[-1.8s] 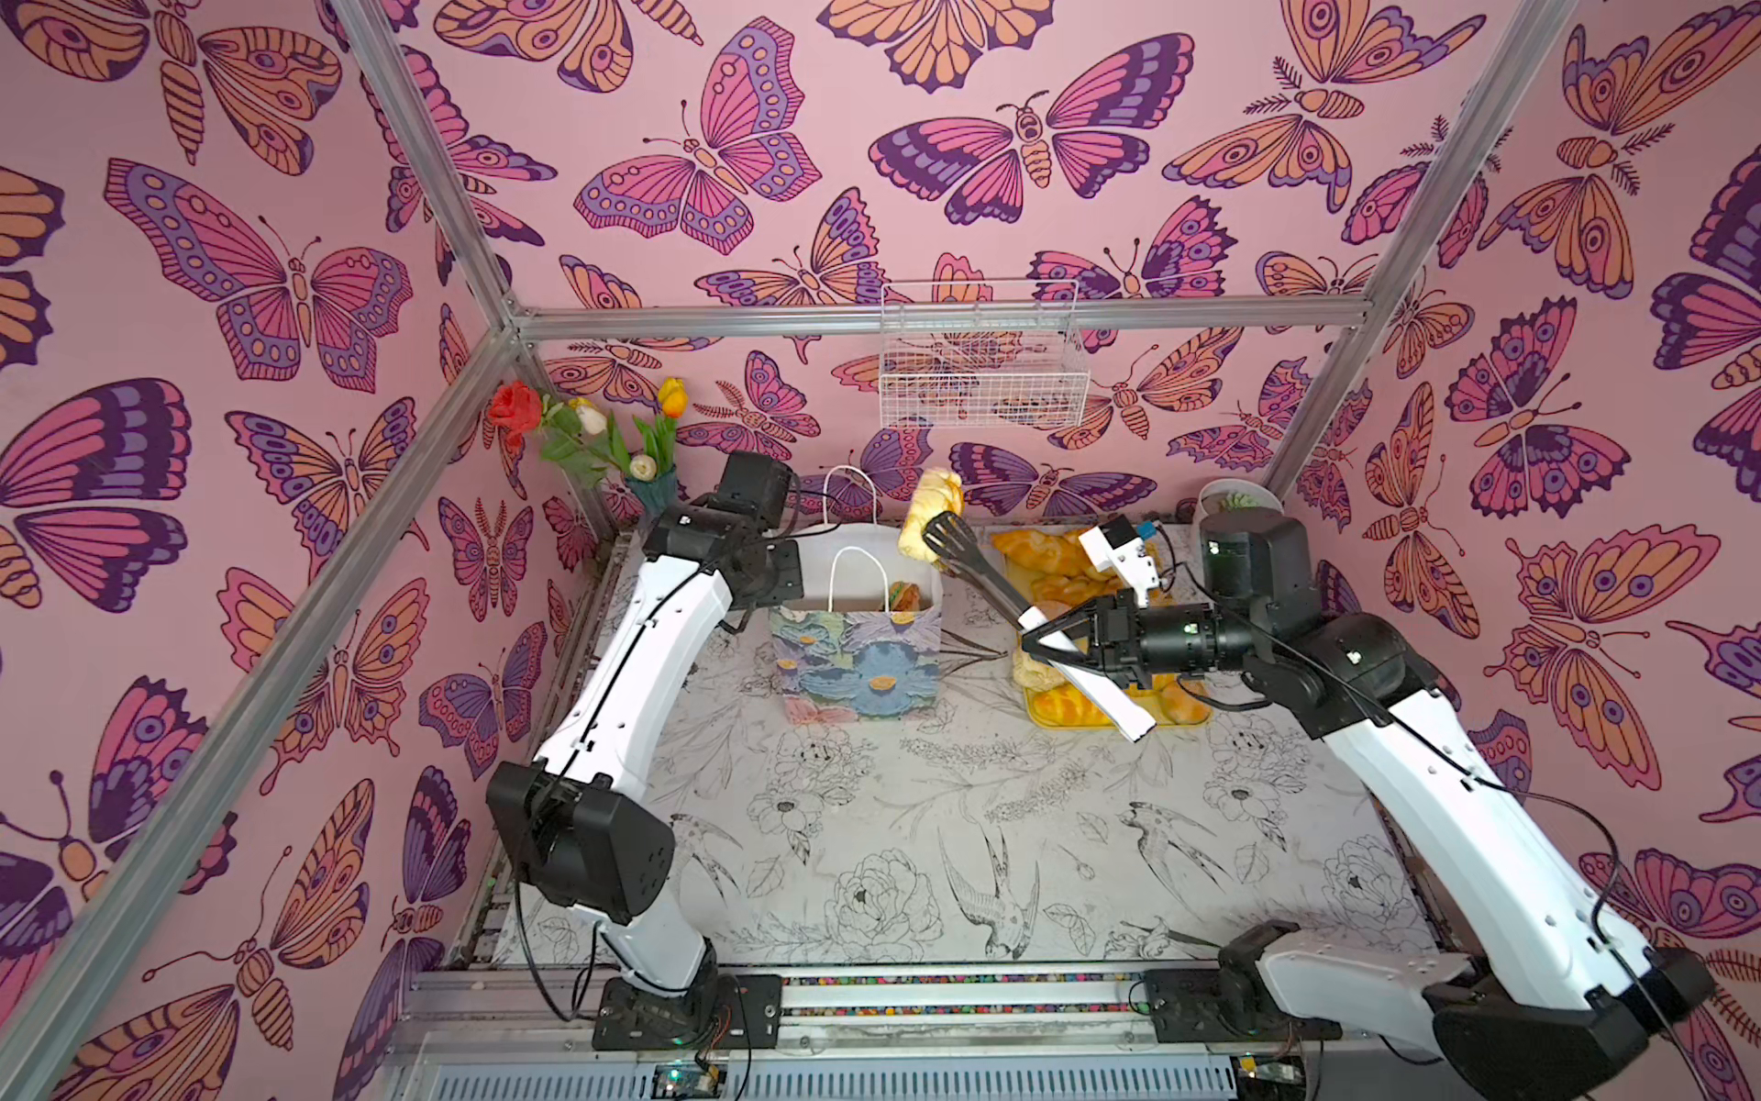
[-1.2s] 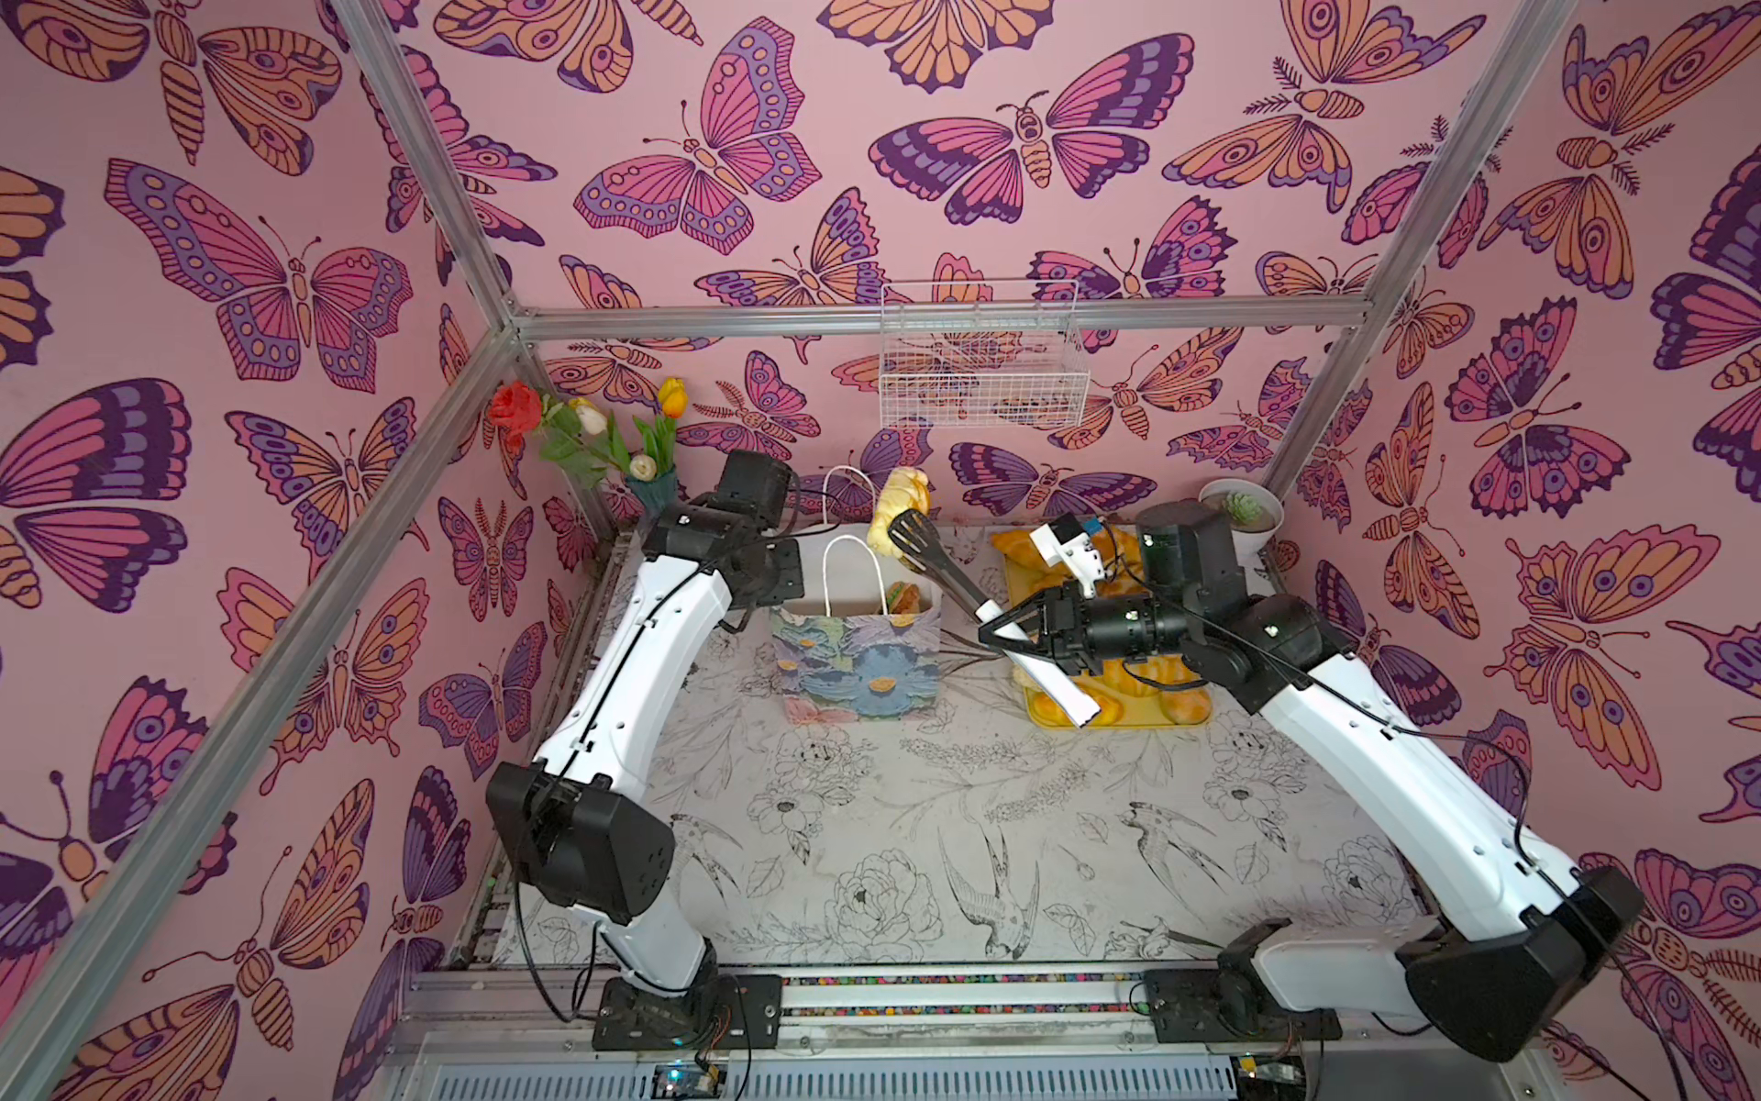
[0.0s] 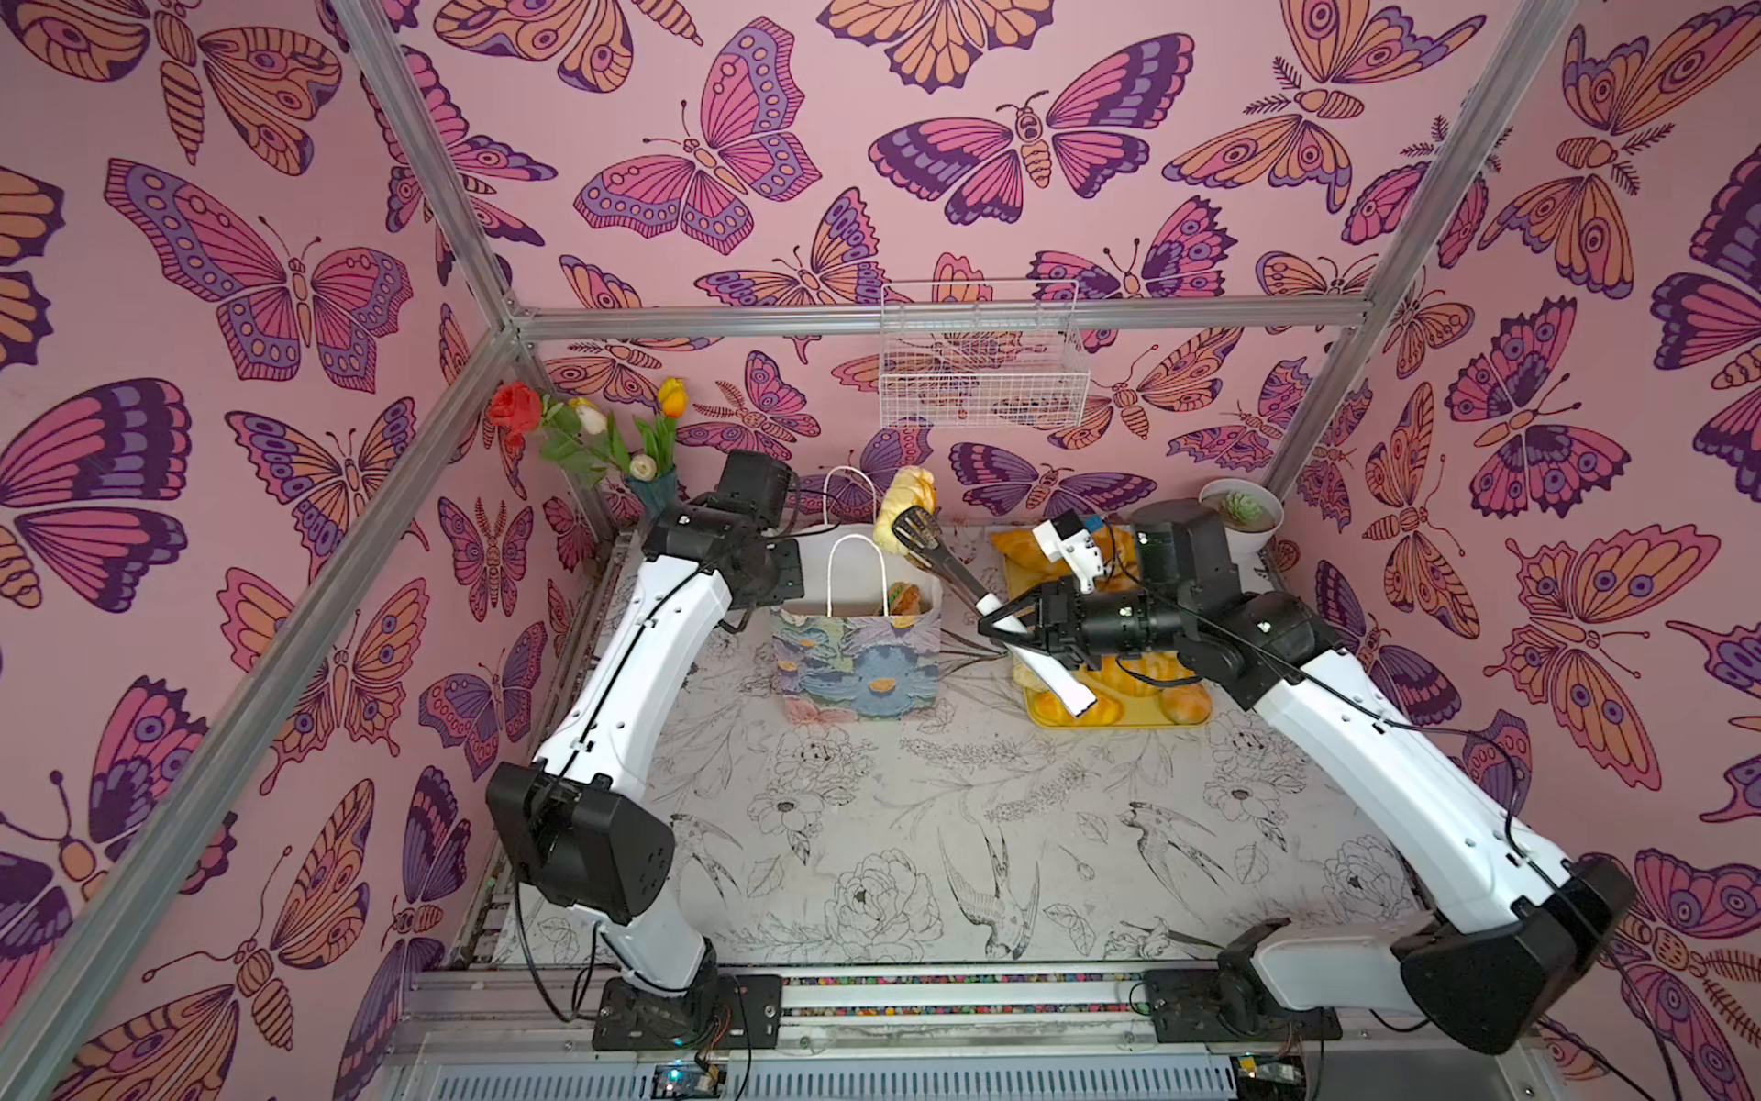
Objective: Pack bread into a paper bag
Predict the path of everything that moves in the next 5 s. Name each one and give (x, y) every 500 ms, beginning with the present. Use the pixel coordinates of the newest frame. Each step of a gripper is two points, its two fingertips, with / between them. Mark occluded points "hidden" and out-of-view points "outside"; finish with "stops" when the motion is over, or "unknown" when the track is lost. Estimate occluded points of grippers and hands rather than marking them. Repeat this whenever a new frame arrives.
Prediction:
tongs with white handle: (993, 611) (1004, 606) (1001, 608) (998, 618) (998, 626) (1008, 639) (1017, 636) (1094, 637) (1182, 638) stops
pale yellow bread roll: (903, 509) (916, 506) (911, 509) (903, 525) (902, 537) (894, 575) hidden hidden hidden hidden hidden
right gripper: (977, 628)/(999, 611) (988, 619)/(1010, 603) (985, 622)/(1007, 606) (981, 632)/(1003, 615) (982, 642)/(1004, 626) (991, 655)/(1015, 639) (998, 653)/(1023, 636) (1074, 648)/(1100, 633) (1160, 647)/(1188, 633) stops

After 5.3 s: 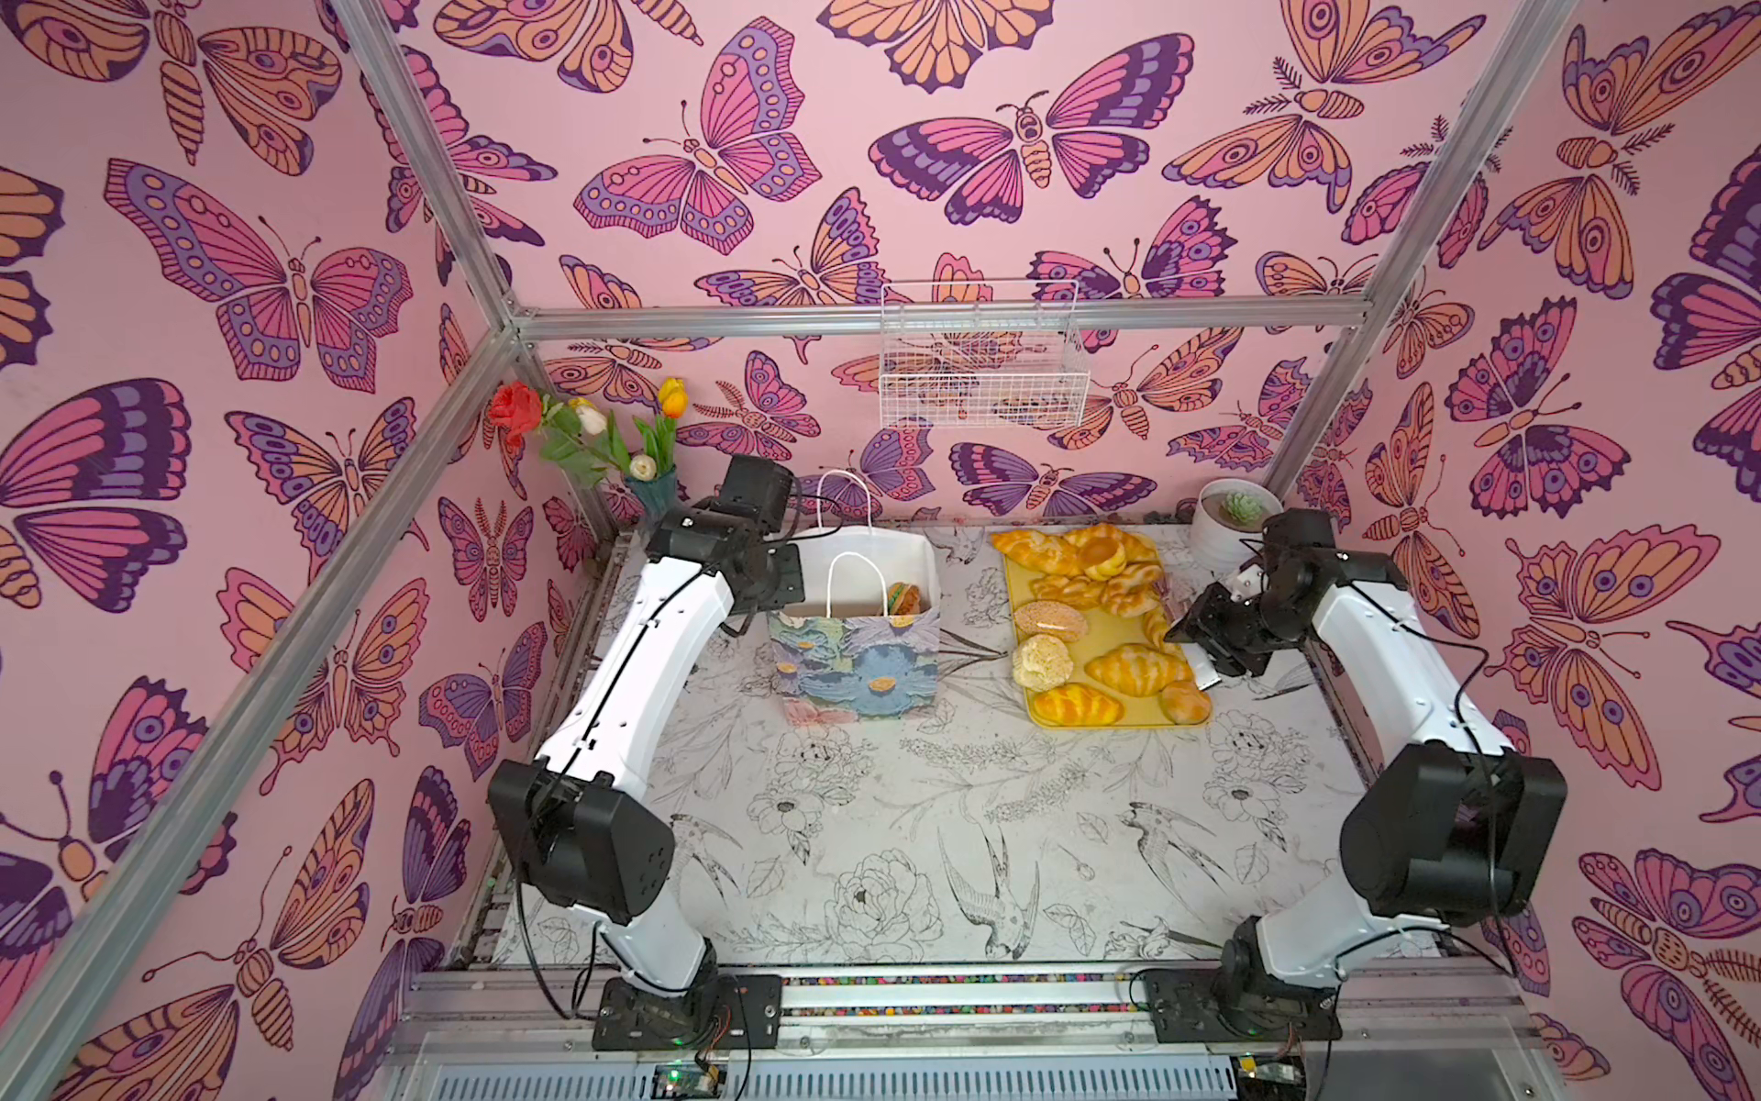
tongs with white handle: (1183, 628) (1178, 617) (1192, 628) (1208, 638) (1181, 610) (1112, 614) (1061, 626) (1106, 620) (1152, 651) (1181, 672) (1186, 666)
ring-shaped golden bread: (1131, 592) (1128, 592) (1135, 584) (1139, 572) (1075, 504) (957, 545) hidden hidden hidden hidden hidden
right gripper: (1167, 636)/(1191, 622) (1158, 630)/(1186, 614) (1170, 639)/(1198, 624) (1182, 644)/(1211, 631) (1156, 614)/(1184, 601) (1091, 624)/(1117, 609) (1043, 640)/(1068, 623) (1085, 632)/(1112, 615) (1128, 658)/(1156, 642) (1161, 679)/(1187, 664) (1169, 672)/(1194, 659)

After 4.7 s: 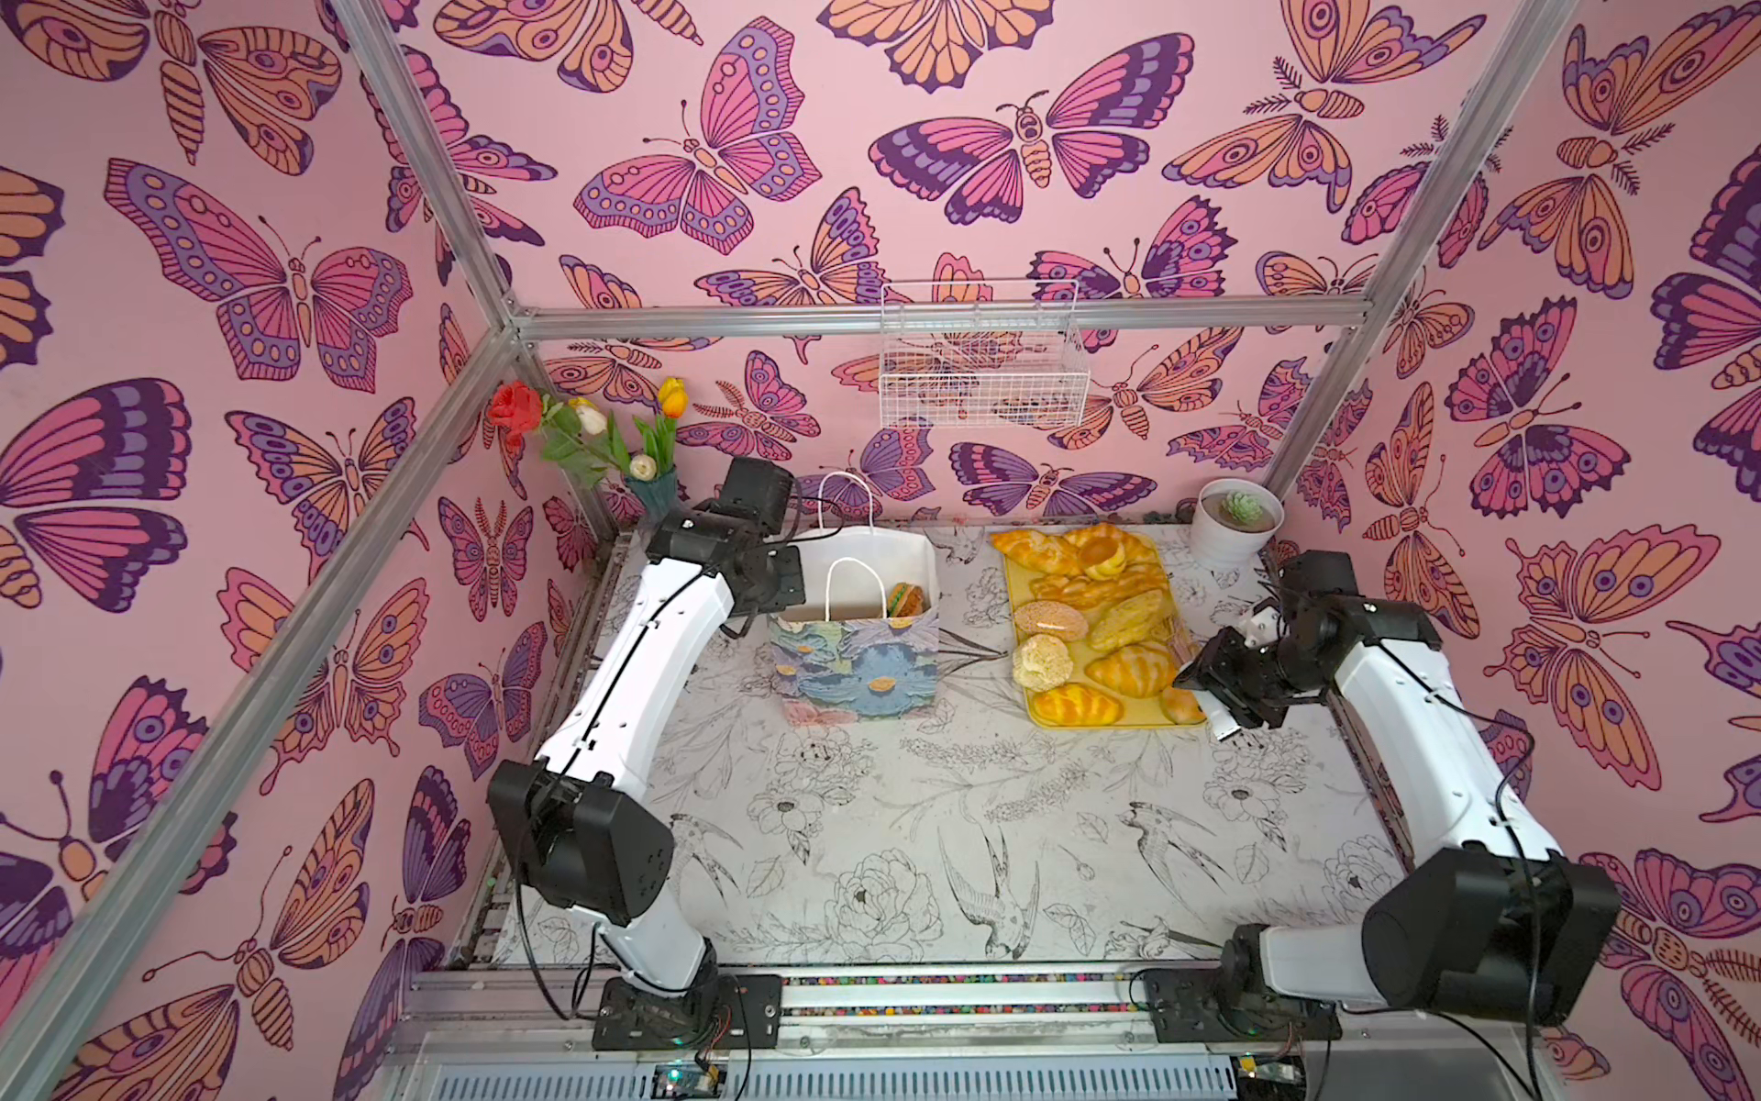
tongs with white handle: (1189, 674) (1183, 658) (1178, 653) (1171, 655) (1167, 657) (1182, 635) (1077, 627) (1008, 621) (1017, 612) (1097, 586) (1127, 659)
flat oval yellow bread: (1128, 619) (1128, 619) (1128, 619) (1126, 619) (1130, 617) (1123, 576) (971, 544) (886, 566) (849, 584) (834, 592) (834, 592)
right gripper: (1172, 683)/(1197, 669) (1167, 663)/(1191, 650) (1162, 658)/(1187, 645) (1156, 658)/(1181, 644) (1156, 663)/(1178, 649) (1160, 644)/(1187, 630) (1058, 641)/(1082, 624) (994, 635)/(1016, 616) (1001, 628)/(1025, 609) (1077, 602)/(1103, 585) (1107, 669)/(1135, 653)

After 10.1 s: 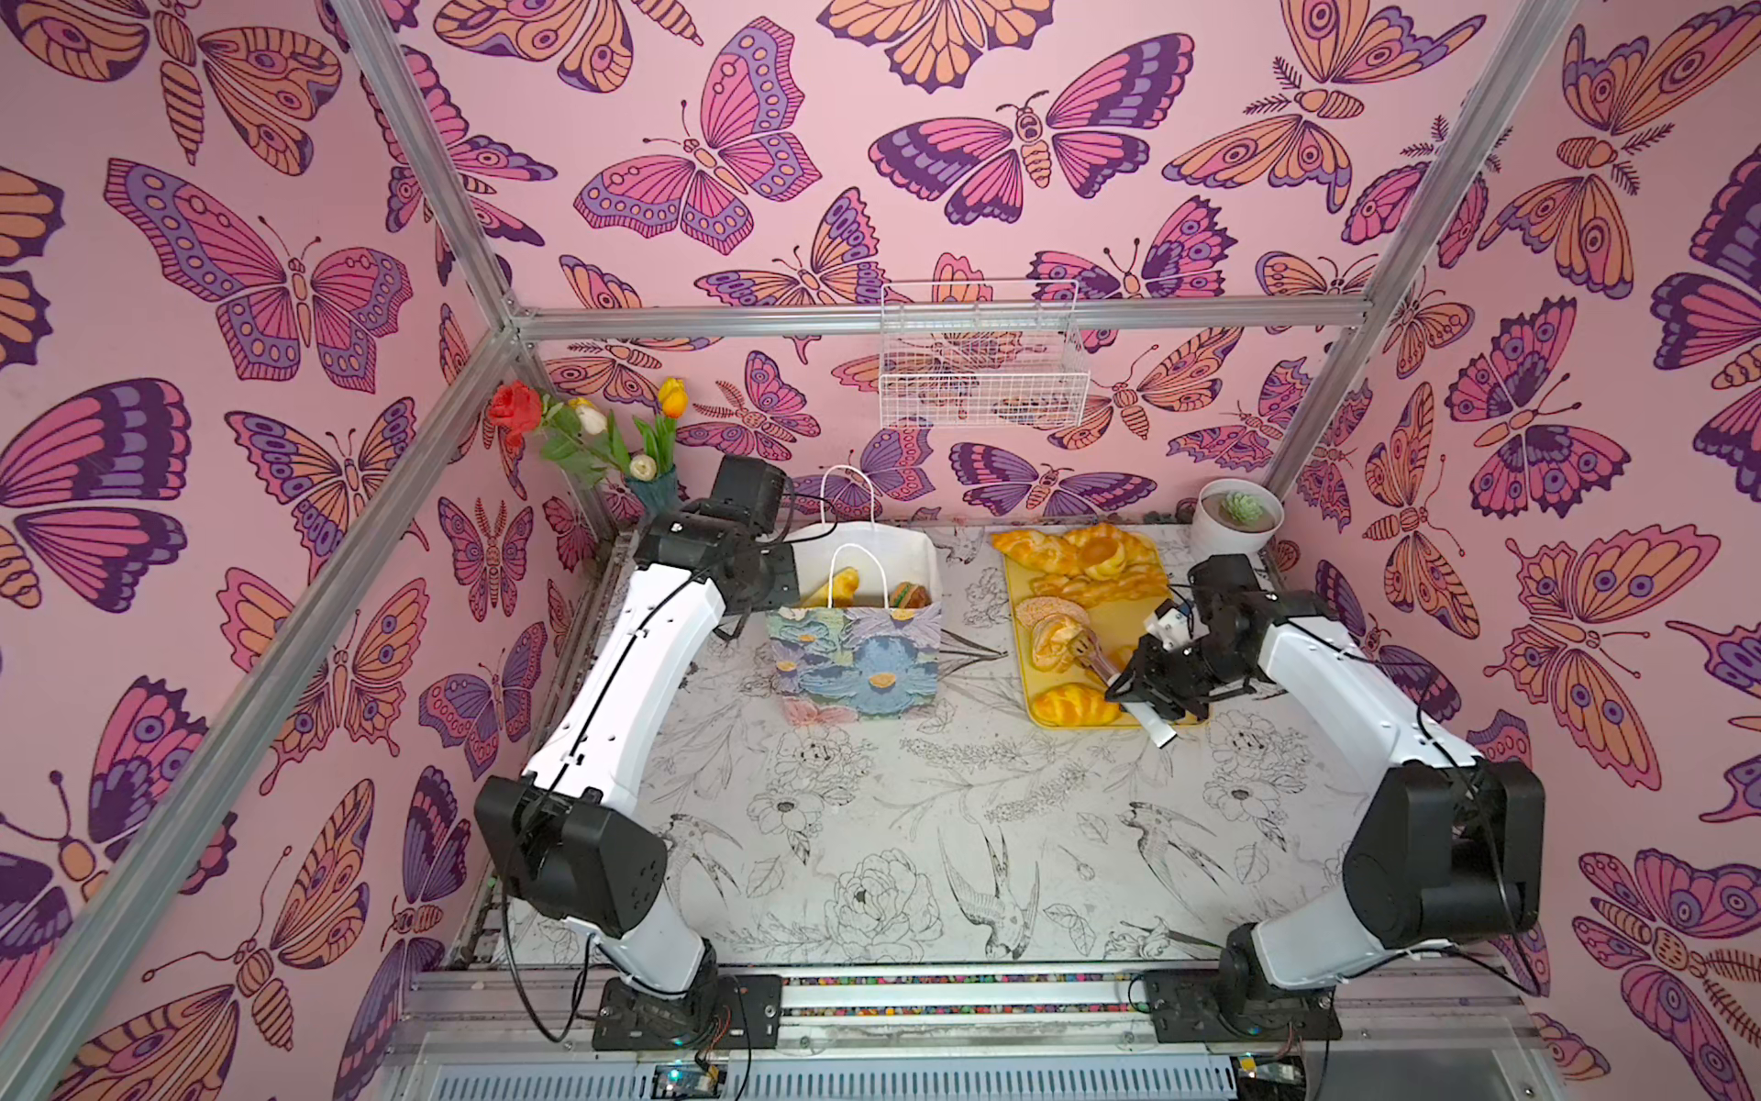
tongs with white handle: (1123, 688) (1137, 663) (1090, 610) (1041, 612) (1026, 608) (1101, 595) (1161, 595) (1161, 600) (1158, 589) (1164, 611) (1165, 604)
round cream and golden bun: (1057, 641) (1053, 600) (974, 527) (903, 555) (864, 595) stops
right gripper: (1106, 696)/(1131, 680) (1117, 671)/(1142, 653) (1069, 625)/(1097, 605) (1023, 631)/(1050, 610) (1010, 628)/(1035, 608) (1076, 606)/(1103, 589) (1142, 608)/(1169, 589) (1142, 608)/(1167, 595) (1142, 597)/(1167, 584) (1145, 619)/(1169, 603) (1147, 614)/(1172, 597)

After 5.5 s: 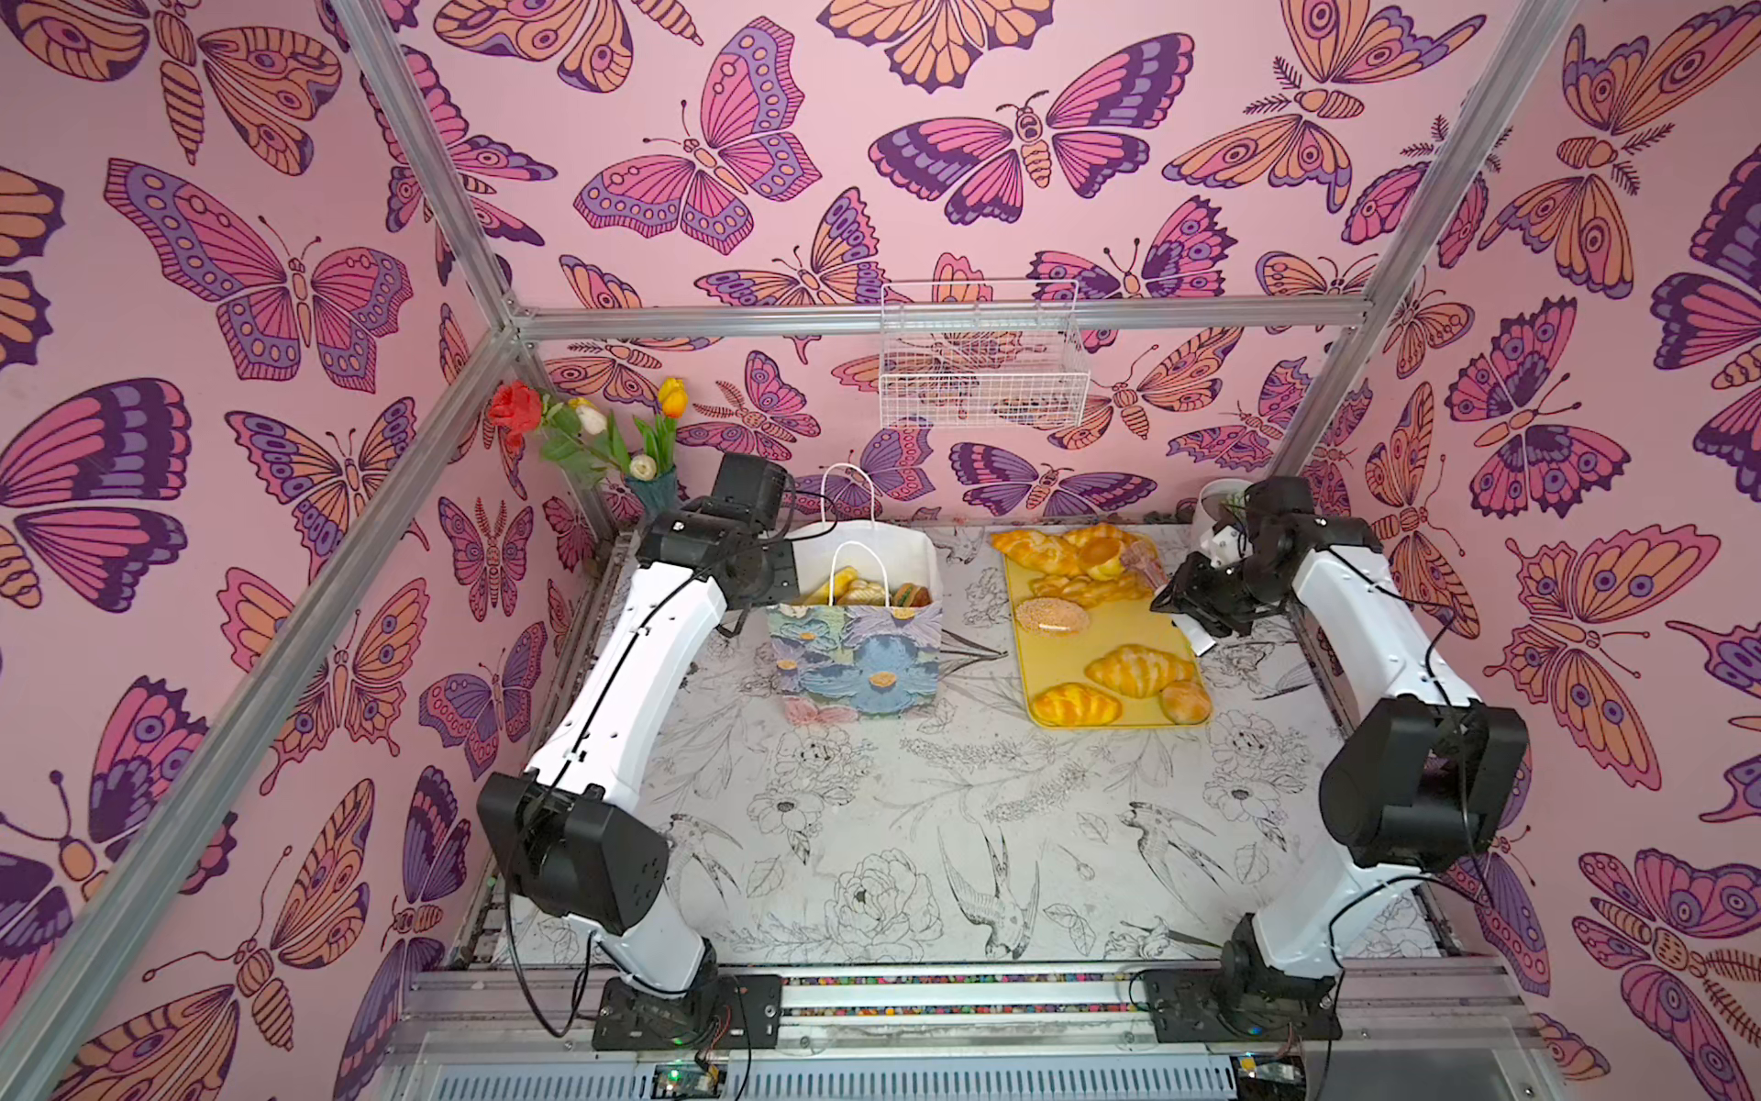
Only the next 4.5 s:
tongs with white handle: (1167, 597) (1167, 588) (1162, 590) (1158, 600) (1164, 611) (1136, 593) (1046, 627) (1020, 635) (1024, 633) (1134, 641)
glossy orange pastry: (1106, 567) (1106, 567) (1106, 567) (1106, 567) (1112, 564) (1037, 486) (913, 530) (889, 559) (883, 573) (883, 578)
right gripper: (1150, 608)/(1175, 592) (1148, 595)/(1173, 580) (1143, 601)/(1168, 585) (1139, 611)/(1164, 595) (1147, 622)/(1172, 606) (1115, 607)/(1144, 590) (1030, 647)/(1055, 628) (1003, 652)/(1028, 632) (1007, 650)/(1032, 630) (1120, 652)/(1150, 636)

